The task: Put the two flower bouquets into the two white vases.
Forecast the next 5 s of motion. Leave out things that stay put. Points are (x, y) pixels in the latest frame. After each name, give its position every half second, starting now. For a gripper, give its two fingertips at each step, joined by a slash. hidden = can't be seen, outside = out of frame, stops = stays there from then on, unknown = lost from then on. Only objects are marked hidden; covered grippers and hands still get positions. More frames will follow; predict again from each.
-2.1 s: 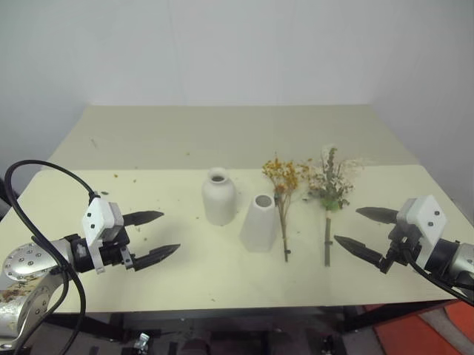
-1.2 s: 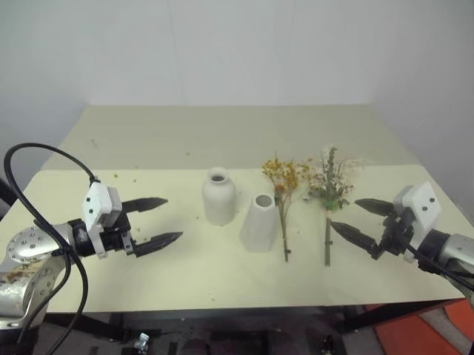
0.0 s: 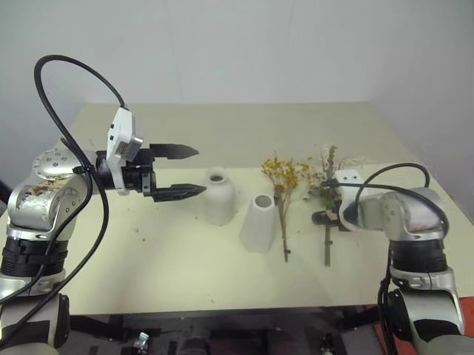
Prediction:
pink rose and cream bouquet: (330, 192) (328, 184) (311, 145) (280, 88) (239, 54) (206, 60) (201, 68) (189, 77) (187, 82) (186, 90) (167, 99)
left gripper: (199, 152)/(207, 188) (198, 152)/(206, 187) (192, 151)/(202, 185) (184, 150)/(195, 182) (178, 149)/(190, 181) (176, 155)/(188, 187) (172, 157)/(185, 188) stops
right gripper: (332, 212)/(312, 217) (329, 201)/(317, 203) (309, 164)/(298, 166) (274, 112)/(265, 114) (231, 84)/(223, 87) (200, 100)/(193, 103) (198, 111)/(191, 113) (193, 119)/(185, 123) (193, 126)/(185, 130) (192, 135)/(184, 139) (196, 133)/(182, 142)

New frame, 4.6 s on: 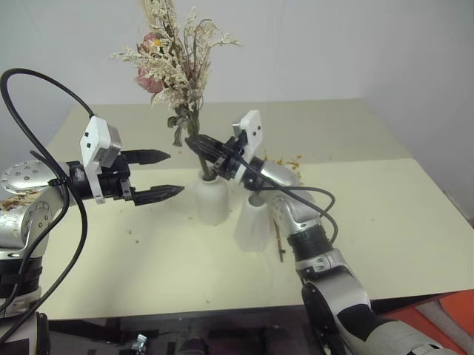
pink rose and cream bouquet: (185, 91) (161, 103) (159, 111) (168, 110) stops
yellow flower bouquet: (276, 193) (276, 193) (276, 193) (276, 193) (276, 193) (276, 193) (276, 193) (278, 189) (307, 115) (317, 62) (289, 74)
left gripper: (171, 156)/(184, 188) (171, 157)/(184, 188) (172, 157)/(185, 187) (179, 161)/(189, 192) (192, 167)/(197, 202) (200, 171)/(202, 209) (203, 173)/(204, 211) stops
right gripper: (192, 135)/(184, 139) (197, 133)/(181, 144) (205, 132)/(183, 149) (229, 122)/(208, 140) (284, 130)/(260, 146) (307, 179)/(285, 188) (287, 208)/(271, 213) (281, 206)/(273, 208) (298, 141)/(291, 144) (300, 97)/(294, 99) (274, 113)/(268, 115)

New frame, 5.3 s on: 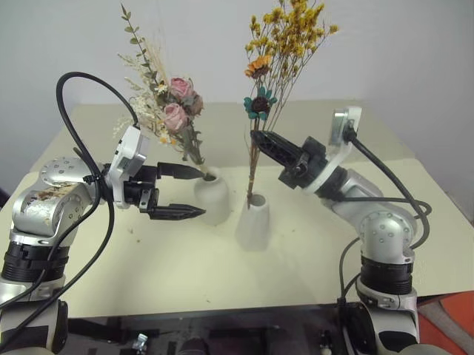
yellow flower bouquet: (273, 87) (287, 65) (281, 85) (277, 97) (243, 119) (242, 122) (243, 124) (244, 123) (244, 122) (249, 93) (255, 81)
right gripper: (256, 131)/(250, 133) (269, 102)/(263, 104) (264, 128)/(258, 130) (264, 140)/(257, 145) (258, 153)/(246, 166) (261, 154)/(248, 166) (273, 160)/(263, 167) (258, 160)/(253, 163) (241, 159)/(236, 161) (253, 140)/(247, 142) (255, 138)/(249, 141)

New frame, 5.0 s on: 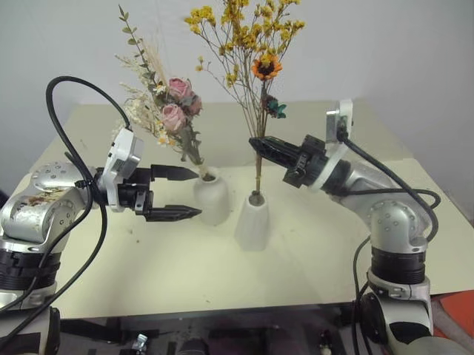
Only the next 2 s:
yellow flower bouquet: (255, 81) (250, 111) (244, 149) (256, 168) (256, 168)
left gripper: (199, 175)/(202, 212) (200, 177)/(203, 212) (199, 173)/(201, 208) (185, 178)/(191, 212) (154, 192)/(168, 222)
right gripper: (255, 138)/(249, 141) (254, 160)/(248, 163) (262, 158)/(246, 177) (300, 169)/(283, 195) (333, 186)/(317, 207)

